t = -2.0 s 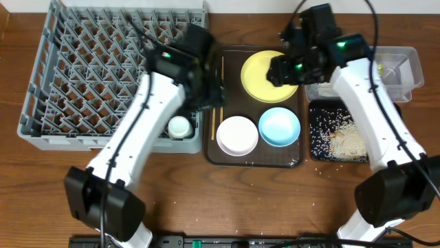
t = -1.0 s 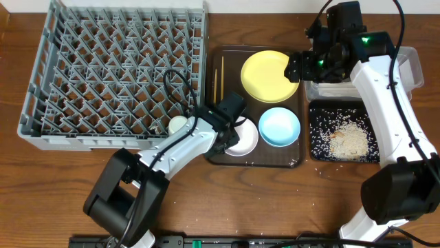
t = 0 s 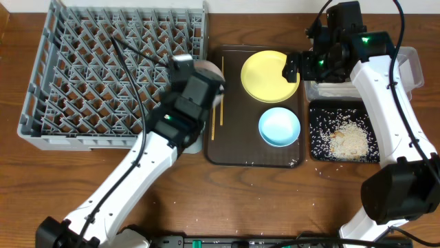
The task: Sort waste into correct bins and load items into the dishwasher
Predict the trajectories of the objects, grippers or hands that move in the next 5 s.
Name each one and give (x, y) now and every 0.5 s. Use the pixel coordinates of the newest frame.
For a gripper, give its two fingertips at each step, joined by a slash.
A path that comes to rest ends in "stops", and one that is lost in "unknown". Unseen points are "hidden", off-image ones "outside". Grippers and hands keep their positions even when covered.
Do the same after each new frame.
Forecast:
pale pink bowl: (205, 82) (191, 80) (185, 85) (180, 91) (181, 93) (183, 94) (184, 94) (184, 94) hidden (184, 94) (184, 94)
light blue bowl: (279, 127) (279, 127) (279, 127) (279, 127) (279, 127) (279, 127) (277, 125) (267, 119) (209, 63) hidden (157, 36)
robot's left gripper: (175, 84)/(177, 84) (145, 63)/(146, 63) (159, 74)/(159, 74) (174, 77)/(182, 82) (195, 78)/(222, 84) (232, 118)/(257, 114) (249, 127)/(266, 122) (255, 127)/(256, 127) (178, 60)/(180, 60) outside (143, 27)/(144, 28)

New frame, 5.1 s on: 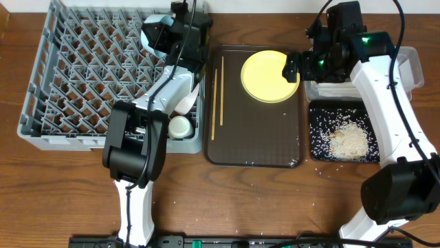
light blue bowl: (157, 36) (165, 36) (165, 40) (174, 47) (182, 55) (184, 60) stops
yellow plate: (270, 76) (270, 76) (270, 76) (270, 76) (270, 76) (270, 76) (270, 76) (270, 76) (270, 77) (270, 81) (269, 92)
robot's left gripper: (143, 28)/(144, 28) (156, 29)/(157, 30) (152, 38)/(153, 39) (161, 42)/(164, 43) (174, 42)/(188, 47) (197, 41)/(213, 49) (220, 50)/(240, 52) (242, 76)/(258, 72) (246, 90)/(258, 86) (246, 95)/(247, 95) (240, 99)/(241, 99)

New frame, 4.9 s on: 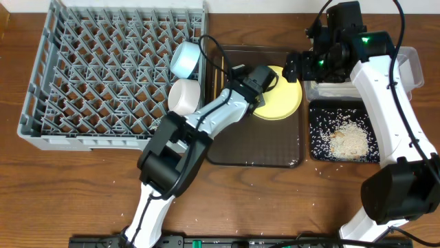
yellow plate: (272, 92) (262, 84) (241, 60) (187, 38) (153, 45) (146, 56) stops
robot's left gripper: (243, 99)/(244, 99) (229, 88)/(230, 87) (219, 65)/(220, 65) (148, 43)/(149, 43) (109, 43)/(110, 43) (109, 51)/(117, 52) (129, 42)/(153, 45) (203, 71)/(221, 71) (223, 99)/(239, 99) (221, 99)/(237, 99) (226, 103)/(233, 103)

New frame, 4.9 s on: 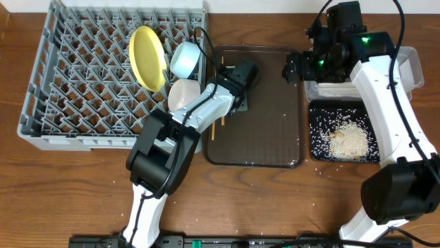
wooden chopstick: (223, 91) (234, 90) (212, 55) (171, 88) (162, 96) stops
wooden chopstick: (214, 104) (214, 104) (214, 104) (214, 104) (214, 104) (214, 104) (214, 104) (214, 104) (214, 104) (221, 105) (231, 106)
robot's left gripper: (221, 102)/(235, 102) (234, 105)/(236, 105) (210, 70)/(211, 70) (147, 97)/(149, 97) (148, 100)/(164, 99) (208, 87)/(223, 86) (218, 97)/(231, 97) (214, 100)/(227, 99) (210, 98)/(223, 97) (221, 99)/(227, 99) (231, 100)/(232, 100)

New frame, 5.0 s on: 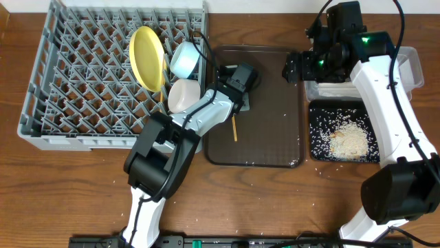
wooden chopstick: (231, 106) (207, 87) (155, 94) (151, 95) stops
robot's left gripper: (231, 100)/(232, 100) (202, 72)/(203, 72) (139, 82)/(140, 82) (142, 87)/(143, 87) (137, 82)/(152, 84) (126, 87)/(162, 85) (97, 131)/(141, 129) (78, 127)/(120, 117) (92, 139)/(129, 131) (110, 146)/(143, 140) (111, 145)/(144, 140)

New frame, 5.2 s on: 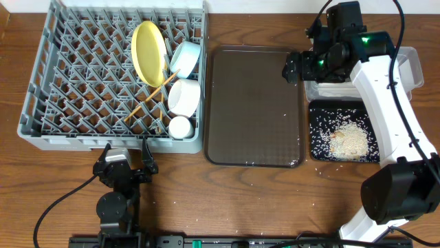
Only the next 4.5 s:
robot's right gripper: (284, 73)/(317, 74) (284, 73)/(317, 74) (288, 63)/(322, 62) (300, 59)/(338, 49) (320, 127)/(362, 120) (312, 145)/(350, 136) stops

